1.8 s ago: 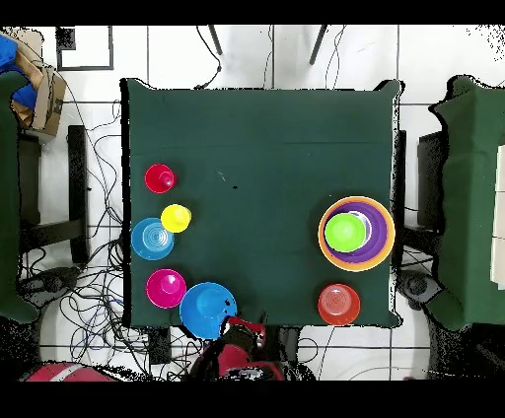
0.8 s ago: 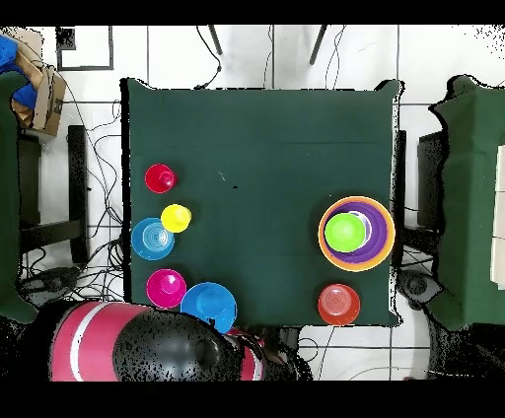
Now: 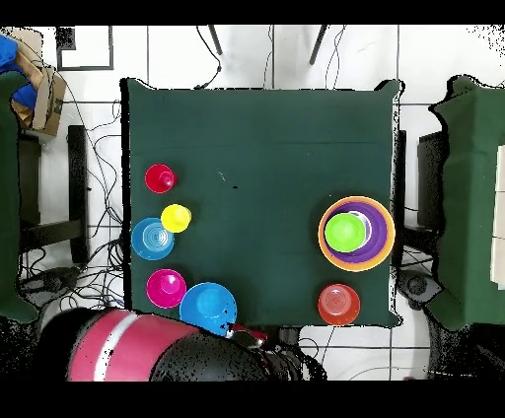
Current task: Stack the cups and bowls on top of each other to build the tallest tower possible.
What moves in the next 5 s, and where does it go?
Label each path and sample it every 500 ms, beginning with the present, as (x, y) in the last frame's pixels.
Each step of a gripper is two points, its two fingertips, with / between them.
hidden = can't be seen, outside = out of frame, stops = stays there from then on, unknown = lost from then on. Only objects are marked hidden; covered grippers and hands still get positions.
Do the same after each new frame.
large blue bowl: (208, 311) (208, 311) (208, 311) (208, 311) (208, 311) (219, 311) (228, 311) stops
gripper: (246, 317)/(260, 322) (248, 315)/(262, 321) (237, 312)/(252, 317) (225, 309)/(239, 313) (232, 308)/(245, 312) (237, 306)/(250, 310) (240, 306)/(252, 310) (241, 305)/(254, 310) (243, 305)/(253, 309) (249, 307)/(249, 307) (249, 307)/(249, 307)

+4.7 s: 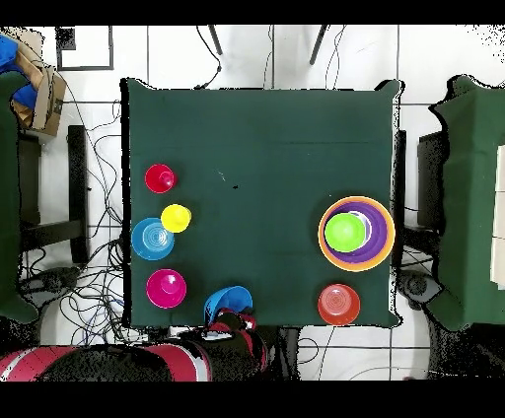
large blue bowl: (228, 309) (228, 309) (227, 308) (218, 312) (210, 316) stops
small yellow ball: hidden hidden (440, 121) (430, 126) (418, 130) (413, 134) stops
gripper: (249, 307)/(249, 307) (249, 306)/(249, 306) (253, 303)/(253, 303) (253, 296)/(253, 296) (246, 292)/(259, 297) (245, 291)/(258, 297) (235, 288)/(249, 294) (218, 287)/(233, 293) (202, 292)/(217, 297) (198, 306)/(213, 309) (212, 315)/(226, 318)

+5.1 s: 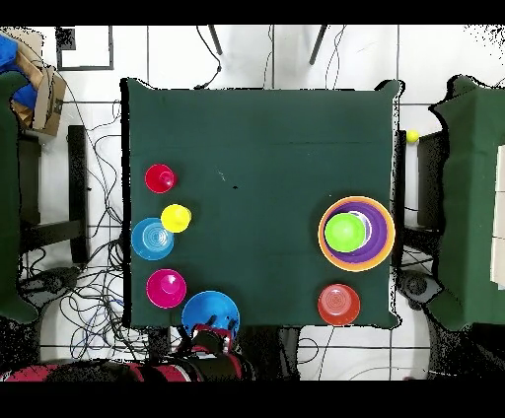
large blue bowl: (211, 319) (220, 321) stops
gripper: (217, 316)/(230, 319) (223, 318)/(237, 321) (223, 311)/(237, 315) (225, 306)/(239, 311) (228, 308)/(242, 313) (229, 317)/(243, 322) (235, 327)/(249, 331) (237, 332)/(251, 335) (238, 328)/(252, 332) stops

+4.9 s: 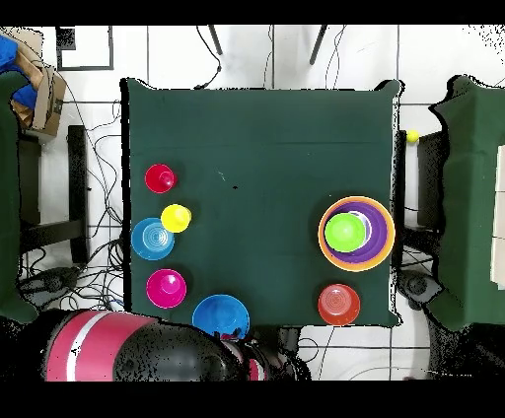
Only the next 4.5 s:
large blue bowl: (221, 323) (221, 324) (222, 324) (222, 324) (232, 317) (251, 304) (262, 295) (263, 294) (263, 291) (263, 289)
gripper: (239, 328)/(253, 331) (239, 326)/(253, 329) (244, 326)/(248, 327) (244, 323)/(247, 324) (247, 320)/(250, 321) (278, 299)/(280, 299) (284, 293)/(285, 293) (284, 292)/(286, 292) (285, 288)/(287, 289) (286, 282)/(288, 282)

